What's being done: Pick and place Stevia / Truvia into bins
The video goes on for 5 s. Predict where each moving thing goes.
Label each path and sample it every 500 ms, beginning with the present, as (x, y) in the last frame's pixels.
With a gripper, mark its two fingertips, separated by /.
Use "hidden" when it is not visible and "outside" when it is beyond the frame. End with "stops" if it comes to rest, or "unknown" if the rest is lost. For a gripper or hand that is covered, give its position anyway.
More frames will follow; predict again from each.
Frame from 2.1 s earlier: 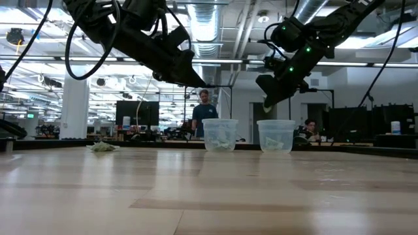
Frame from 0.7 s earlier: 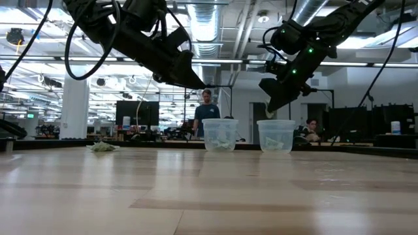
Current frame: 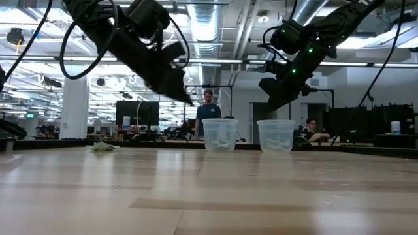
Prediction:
pale green sweetener packet: (102, 146) (102, 146) (102, 146) (102, 146) (102, 146) (102, 147) (118, 136) (137, 123) (166, 93) (136, 111) (152, 90)
green printed sweetener packet: (103, 147) (103, 147) (103, 147) (103, 147) (103, 147) (103, 147) (118, 137) (137, 126) (168, 97) (97, 129) (69, 142)
robot's left gripper: (188, 101)/(193, 103) (136, 127)/(140, 133) (129, 142)/(133, 147) (126, 131)/(129, 134) (98, 130)/(102, 132) (95, 143)/(99, 148) (100, 145)/(100, 145) (128, 126)/(128, 126) (161, 93)/(161, 93) (124, 109)/(124, 109) (140, 105)/(140, 105)
robot's right gripper: (268, 110)/(271, 110) (261, 106)/(264, 105) (239, 88)/(238, 88) (239, 85)/(238, 86) (240, 86)/(238, 87) (240, 86)/(238, 87) (240, 86)/(238, 87) (240, 86)/(238, 87) (243, 90)/(241, 91) (246, 95)/(244, 95) (245, 94)/(243, 94)

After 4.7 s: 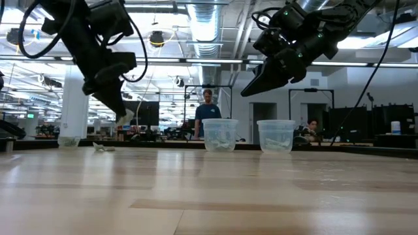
pale green sweetener packet: (125, 118) (170, 71) (205, 41) (219, 40) (219, 40) (220, 39) (221, 40) (234, 60) (260, 104) (268, 114) (272, 138)
robot's left gripper: (123, 115)/(123, 115) (164, 83)/(164, 83) (204, 37)/(204, 37) (217, 36)/(217, 36) (217, 37)/(217, 37) (217, 37)/(217, 37) (217, 38)/(217, 38) (215, 53)/(214, 45) (193, 101)/(196, 99) (192, 103)/(195, 101) (184, 98)/(188, 98)
robot's right gripper: (245, 94)/(243, 94) (243, 91)/(241, 92) (228, 63)/(226, 64) (227, 62)/(225, 64) (223, 49)/(221, 50) (222, 48)/(221, 48) (222, 48)/(222, 48) (229, 70)/(229, 70) (264, 110)/(264, 110) (270, 114)/(272, 113) (268, 113)/(271, 112)

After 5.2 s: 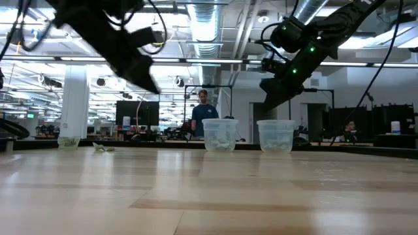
crumpled green sweetener packet: (103, 148) (103, 148) (105, 148) (140, 115) (175, 81) (197, 58) (200, 51) (203, 36) (206, 18) (207, 11) (208, 5)
robot's left gripper: (156, 90)/(161, 93) (106, 125)/(111, 131) (103, 145)/(106, 152) (111, 150)/(111, 151) (164, 113)/(164, 113) (201, 50)/(201, 50) (202, 48)/(202, 48) (203, 39)/(203, 39) (206, 13)/(206, 13) (206, 12)/(206, 12) (207, 3)/(207, 3)
robot's right gripper: (263, 110)/(266, 109) (245, 96)/(247, 96) (242, 94)/(244, 93) (241, 92)/(243, 91) (233, 80)/(234, 81) (226, 62)/(225, 63) (221, 36)/(218, 37) (220, 31)/(218, 32) (219, 22)/(217, 24) (217, 5)/(215, 7) (204, 12)/(203, 14)

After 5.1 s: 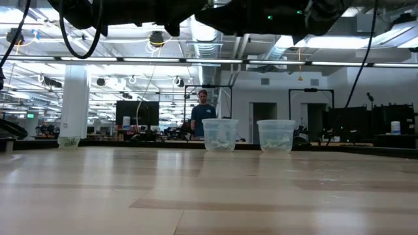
crumpled green sweetener packet: (208, 3) (208, 5) (209, 12) (211, 27) (246, 89) (263, 106) (268, 119) (272, 132) (275, 140) stops
robot's left gripper: (207, 3)/(207, 3) (207, 8)/(207, 8) (207, 11)/(207, 11) outside (192, 10)/(192, 5) (191, 15)/(192, 12) (191, 16)/(192, 12) (191, 16)/(192, 13) (190, 23)/(191, 19) (127, 93)/(131, 96) (92, 120)/(93, 122)
robot's right gripper: (198, 16)/(197, 17) (198, 17)/(196, 18) (198, 24)/(198, 24) (203, 44)/(203, 44) (244, 98)/(244, 98) (270, 113)/(270, 113) (267, 114)/(270, 112) (271, 117)/(275, 113) (282, 117)/(286, 112) (256, 87)/(260, 84) (244, 86)/(244, 85)

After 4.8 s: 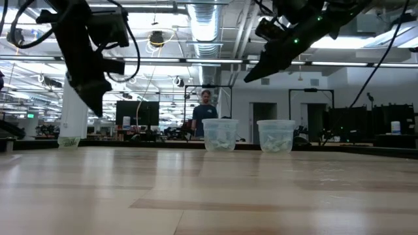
green printed sweetener packet: (69, 142) (69, 142) (69, 142) (69, 142) (78, 144) (84, 147) (85, 147) (92, 146) (117, 136) (156, 91) (195, 46)
robot's left gripper: (100, 110)/(102, 113) (74, 115)/(75, 117) (64, 116)/(66, 119) (67, 126)/(67, 130) (70, 130)/(70, 133) (77, 133)/(78, 136) (73, 148)/(72, 151) (87, 148)/(87, 148) (114, 143)/(114, 143) (155, 89)/(155, 89) (201, 18)/(201, 18)
robot's right gripper: (246, 81)/(247, 81) (244, 93)/(243, 92) (243, 90)/(241, 90) (243, 90)/(241, 90) (243, 90)/(241, 90) (243, 90)/(241, 90) (243, 89)/(241, 89) (243, 89)/(241, 89) (243, 88)/(241, 88) (241, 85)/(238, 86) (226, 59)/(224, 61)

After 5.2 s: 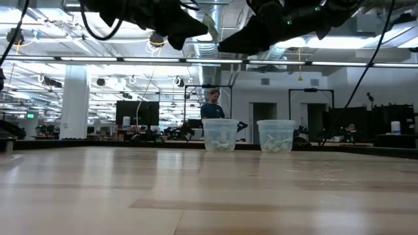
green printed sweetener packet: (210, 27) (211, 27) (212, 26) (214, 25) (215, 35) (246, 78) (271, 100) (277, 131) (277, 138) stops
robot's left gripper: (206, 29)/(206, 29) (207, 28)/(207, 28) (207, 29)/(207, 29) (208, 29)/(208, 29) (209, 32)/(205, 23) (199, 41)/(201, 35) (192, 41)/(195, 34) (191, 40)/(194, 33) (173, 3)/outside (130, 33)/(131, 23) (117, 61)/(119, 52)
robot's right gripper: (222, 47)/(220, 50) (220, 34)/(216, 38) (218, 31)/(217, 33) (217, 29)/(217, 29) (219, 41)/(219, 41) (250, 79)/(250, 79) (279, 102)/(279, 102) (281, 105)/(283, 104) (277, 106)/(281, 105) (253, 71)/(256, 72) outside

